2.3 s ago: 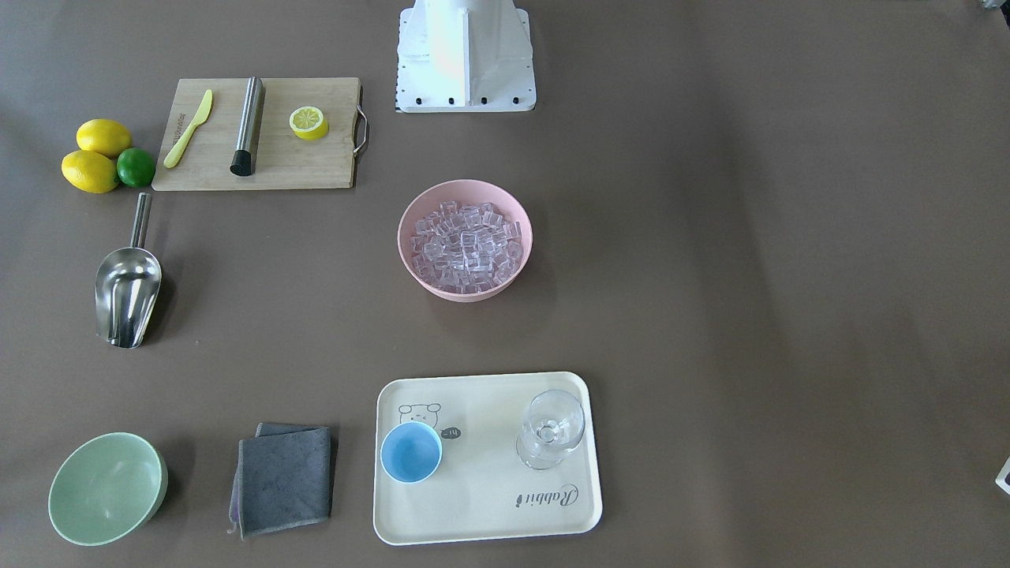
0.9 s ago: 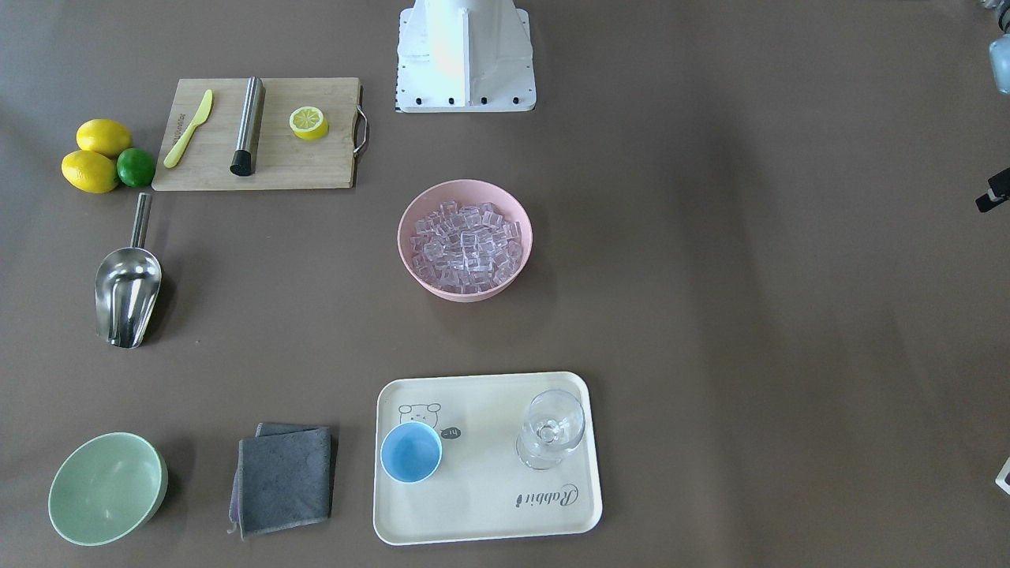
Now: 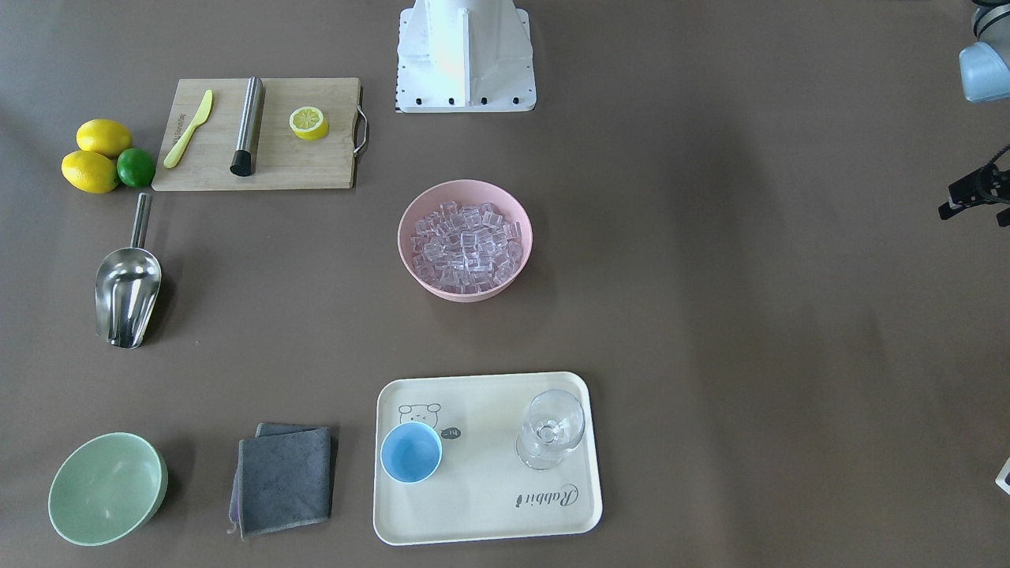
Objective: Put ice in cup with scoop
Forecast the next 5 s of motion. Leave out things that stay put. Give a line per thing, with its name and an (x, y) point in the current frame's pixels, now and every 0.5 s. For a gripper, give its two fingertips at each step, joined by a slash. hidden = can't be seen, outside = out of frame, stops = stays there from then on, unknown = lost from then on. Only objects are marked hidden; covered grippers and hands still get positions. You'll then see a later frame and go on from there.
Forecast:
metal scoop: (129, 281) (129, 281) (129, 281) (129, 281) (129, 281) (129, 281) (124, 279) (118, 270) (125, 255) (169, 230) (213, 204)
robot's left gripper: (965, 232)/(913, 221) (863, 263)/(812, 238) (785, 264)/(739, 230) (766, 256)/(720, 215) (733, 249)/(693, 202) (667, 238)/(639, 187) (620, 245)/(604, 197) (587, 253)/(571, 205) (581, 265)/(565, 217) (568, 292)/(555, 245) (542, 292)/(537, 245)
robot's right gripper: outside (41, 237)/outside (106, 220)/(52, 223) (152, 212)/(97, 215) (168, 212)/(113, 214) (167, 218)/(117, 218) (152, 221)/(139, 222) (149, 205)/(136, 205) (125, 203)/(110, 208) (122, 212)/(108, 222) (131, 185)/(120, 196)

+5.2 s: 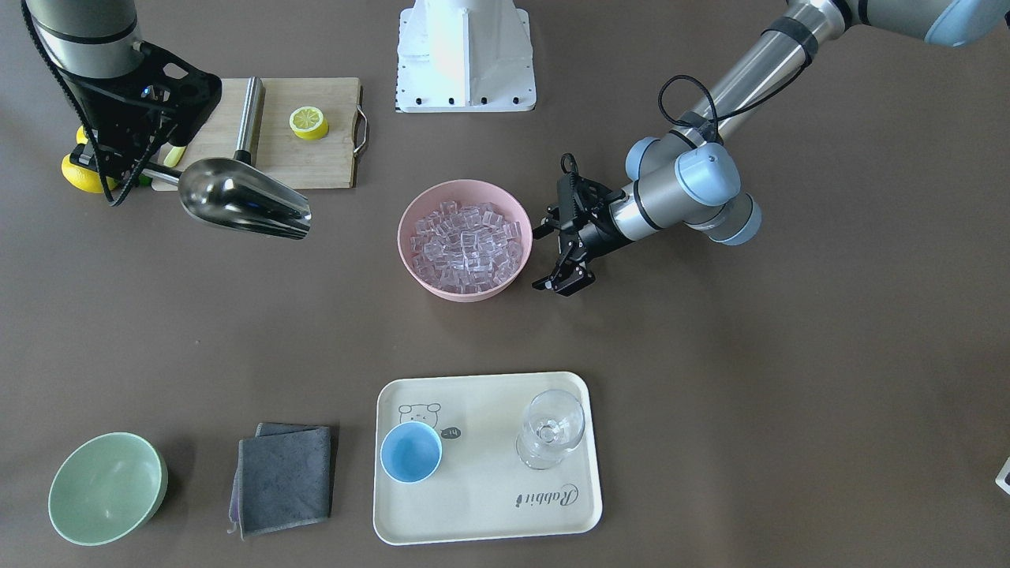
metal scoop: (230, 194) (266, 186) (300, 181) (326, 191) (352, 200) (372, 208) (383, 213) (395, 218) (390, 216) (381, 212) (372, 207)
robot's left gripper: (536, 292)/(532, 244) (522, 288)/(518, 240) (512, 284)/(509, 237) (507, 281)/(505, 234) stops
robot's right gripper: (142, 170)/(133, 182) (172, 139)/(166, 152) (218, 157)/(214, 171) (258, 161)/(256, 175) (275, 169)/(274, 183) (295, 183)/(293, 197) (309, 191)/(307, 204) (316, 196)/(314, 209) (320, 183)/(319, 196) (300, 169)/(298, 183) (286, 174)/(284, 188)

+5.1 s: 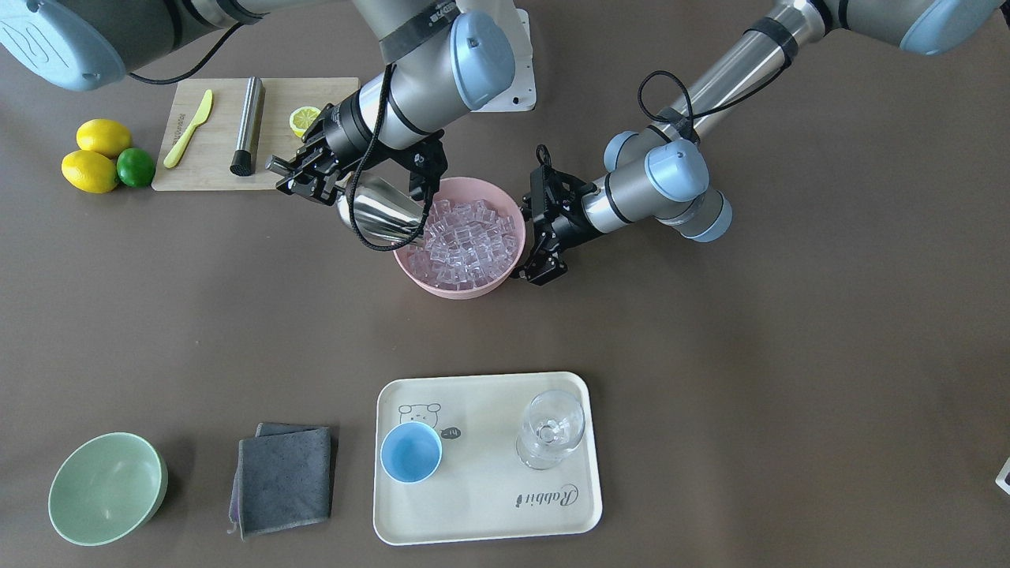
metal scoop: (371, 207) (377, 213) (383, 220) (387, 225) (390, 230) (406, 235) (420, 242) (425, 246) (418, 240) (415, 238) (425, 244)
small cluster of clear ice cubes: (472, 254) (471, 253) (469, 253) (468, 253) (467, 254) (469, 255) (471, 263) (472, 275) stops
robot's left gripper: (506, 279)/(503, 232) (506, 279)/(504, 231) (506, 278)/(504, 231) (506, 277)/(504, 229) (506, 276)/(504, 228) (507, 275)/(505, 227) (508, 275)/(506, 227) (510, 277)/(508, 229) (538, 304)/(534, 254) (527, 317)/(524, 266) (522, 316)/(520, 266)
robot's right gripper: (287, 176)/(284, 189) (293, 181)/(290, 194) (298, 186)/(295, 199) (306, 191)/(302, 204) (316, 198)/(312, 210) (336, 203)/(332, 215) (355, 211)/(350, 222) (354, 211)/(348, 222) (342, 199)/(335, 210) (344, 206)/(337, 216) (346, 209)/(339, 219)

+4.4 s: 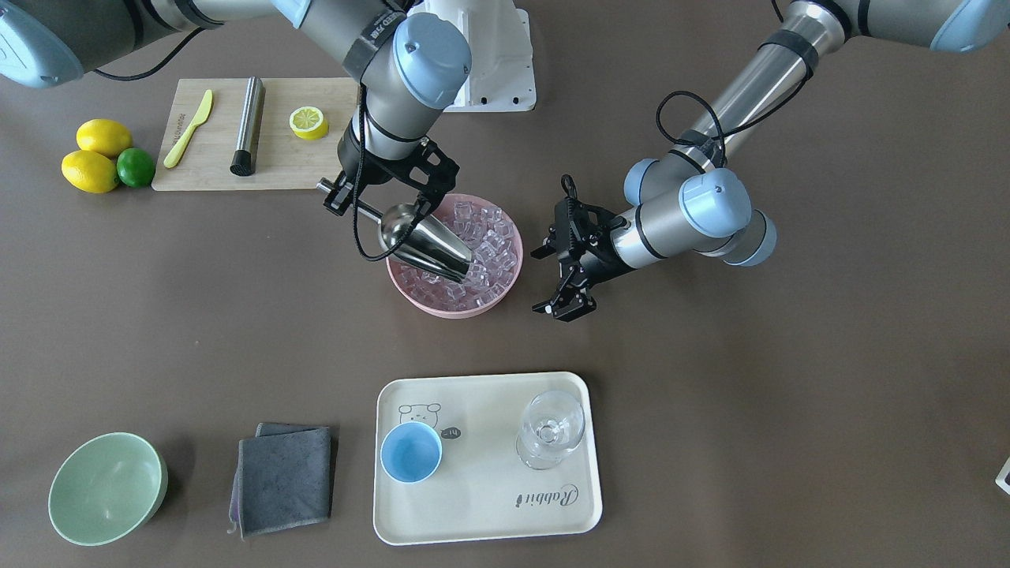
metal scoop: (413, 237) (423, 243) (433, 249) (438, 245) (442, 240) (446, 235) (437, 239) (418, 245) (398, 251) (376, 245) (356, 230)
robot's right gripper: (344, 205)/(337, 215) (345, 208)/(338, 218) (359, 214)/(352, 224) (377, 211)/(369, 221) (379, 207)/(371, 216) (382, 202)/(374, 212) (358, 211)/(347, 220) (362, 228)/(348, 237) (371, 232)/(357, 242) (352, 216)/(338, 225) (306, 172)/(293, 180)

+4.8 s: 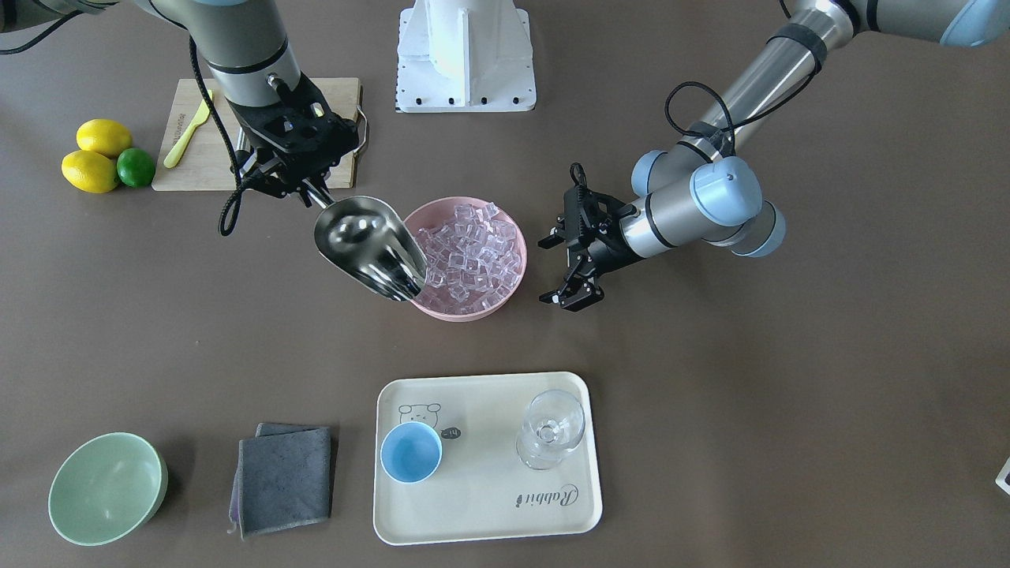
metal scoop: (361, 240) (348, 216) (349, 202) (357, 191) (365, 181) (373, 195) (382, 209) (392, 221) (405, 231) (417, 241) (426, 247)
robot's right gripper: (322, 191)/(308, 200) (284, 147)/(271, 156) (283, 128)/(271, 138) (294, 115)/(284, 126) (304, 124)/(295, 135) (307, 131)/(298, 143) (313, 150)/(305, 162) (328, 165)/(320, 176) (343, 177)/(335, 189) (353, 194)/(346, 205) (362, 203)/(354, 214)

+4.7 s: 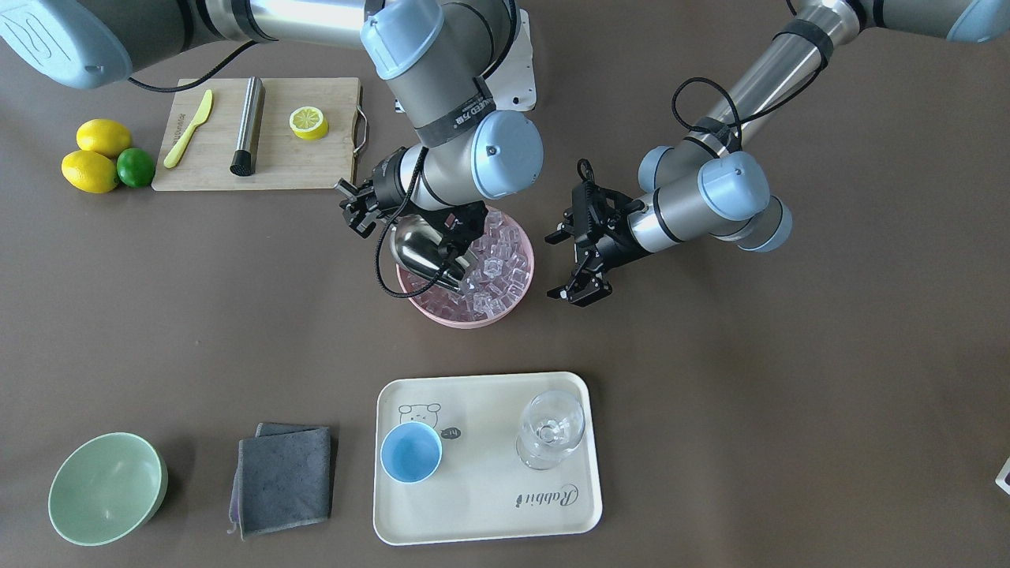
metal scoop: (421, 245) (429, 249) (436, 252) (442, 258) (446, 263) (451, 269) (450, 260) (446, 251) (413, 257) (395, 301) (377, 345)
small cluster of clear ice cubes: (477, 282) (479, 284) (481, 286) (483, 290) (487, 294) (491, 298) (491, 290) (487, 280) (429, 270) (402, 303) (375, 336)
robot's right gripper: (355, 196)/(348, 207) (366, 206)/(358, 217) (371, 204)/(363, 214) (376, 212)/(367, 222) (384, 221)/(375, 231) (388, 223)/(379, 233) (387, 221)/(378, 230) (388, 215)/(378, 224) (367, 227)/(356, 236) (350, 257)/(336, 265) (335, 286)/(322, 294)

